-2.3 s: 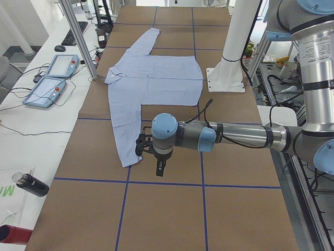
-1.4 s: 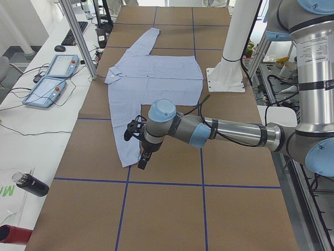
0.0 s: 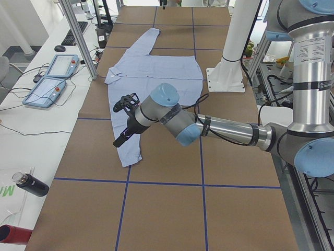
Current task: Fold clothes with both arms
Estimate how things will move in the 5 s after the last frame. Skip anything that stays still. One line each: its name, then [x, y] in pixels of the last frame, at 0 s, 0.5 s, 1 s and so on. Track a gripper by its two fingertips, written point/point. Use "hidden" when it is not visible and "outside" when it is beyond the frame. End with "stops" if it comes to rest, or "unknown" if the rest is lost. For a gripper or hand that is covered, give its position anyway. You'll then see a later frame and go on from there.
robot's left gripper: [116, 145]/[128, 133] [116, 145]/[129, 133] [118, 147]/[130, 134] [118, 148]/[131, 135] [119, 148]/[131, 135] [119, 148]/[131, 135] [119, 148]/[131, 135] [121, 150]/[133, 137] [122, 152]/[134, 139] stops
robot's right gripper: [164, 10]/[161, 6] [161, 21]/[160, 18] [160, 27]/[161, 23] [158, 30]/[158, 27] stops

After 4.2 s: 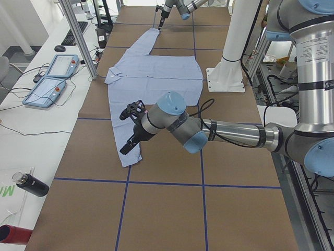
robot's right gripper: [159, 30]/[159, 28] [157, 30]/[158, 28] [157, 31]/[158, 29] [157, 31]/[157, 31] [155, 31]/[155, 31] [146, 34]/[146, 34] [137, 50]/[137, 50] [130, 65]/[130, 65] [134, 78]/[135, 76] [132, 82]/[137, 75] [136, 68]/[141, 60]

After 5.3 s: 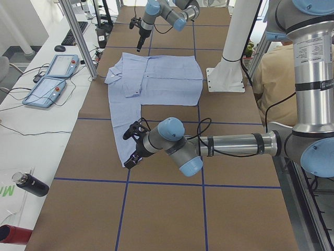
robot's left gripper: [126, 164]/[137, 150] [131, 166]/[138, 150] [130, 161]/[133, 145] [131, 157]/[134, 144] [134, 162]/[135, 150] [134, 163]/[136, 152] [135, 162]/[136, 151] [136, 162]/[138, 151] [136, 162]/[138, 151] [136, 158]/[137, 154] [139, 150]/[139, 150]
robot's right gripper: [139, 51]/[142, 43] [149, 24]/[149, 17] [158, 16]/[156, 11] stops

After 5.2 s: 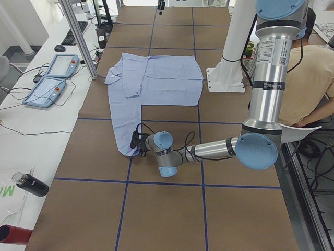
light blue long-sleeved shirt: [148, 89] [149, 88] [150, 84] [152, 82] [154, 80] stops
robot's left gripper: [139, 146]/[139, 146] [135, 122]/[135, 122] [138, 87]/[138, 86] [142, 66]/[142, 66] [148, 60]/[147, 60] [151, 61]/[151, 58] [154, 58]/[153, 49] [158, 62]/[158, 53] [169, 75]/[171, 64] [184, 90]/[184, 79] [195, 102]/[194, 92]
robot's right gripper: [160, 15]/[158, 10] [160, 15]/[158, 10] [160, 15]/[158, 11] [160, 15]/[158, 11] [160, 16]/[158, 11] [159, 16]/[158, 11] [159, 17]/[157, 13] [163, 31]/[163, 27] [179, 46]/[179, 42] [189, 50]/[189, 46] [189, 50]/[189, 46]

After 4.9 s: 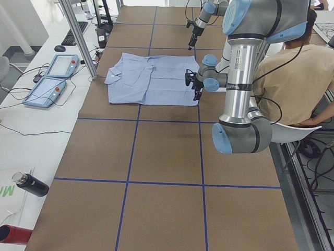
robot's left gripper: [194, 101]/[193, 90] [196, 106]/[195, 98] [195, 106]/[195, 101] stops
robot's right gripper: [189, 50]/[189, 46] [189, 50]/[189, 46] [189, 50]/[189, 46] [189, 50]/[189, 46] [190, 51]/[189, 46] [190, 49]/[190, 45] [190, 49]/[190, 45] [192, 53]/[191, 50] [193, 57]/[193, 54] stops

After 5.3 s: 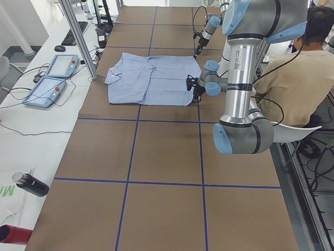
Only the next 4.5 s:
light blue long-sleeved shirt: [154, 79] [159, 77] [165, 75] [167, 74] [163, 77] [159, 78] [156, 80] [153, 81] stops
robot's left gripper: [193, 102]/[193, 102] [193, 98]/[193, 98] [202, 80]/[202, 80] [208, 69]/[208, 69] [183, 74]/[183, 74] [159, 77]/[159, 77] [143, 88]/[143, 88] [137, 97]/[137, 97] [137, 102]/[137, 102] [134, 100]/[137, 95]
robot's right gripper: [194, 58]/[194, 57] [194, 57]/[194, 57] [199, 39]/[199, 39] [200, 28]/[200, 28] [184, 37]/[184, 37] [166, 37]/[166, 37] [156, 37]/[156, 37] [148, 47]/[148, 47] [144, 47]/[144, 47] [142, 49]/[143, 47]

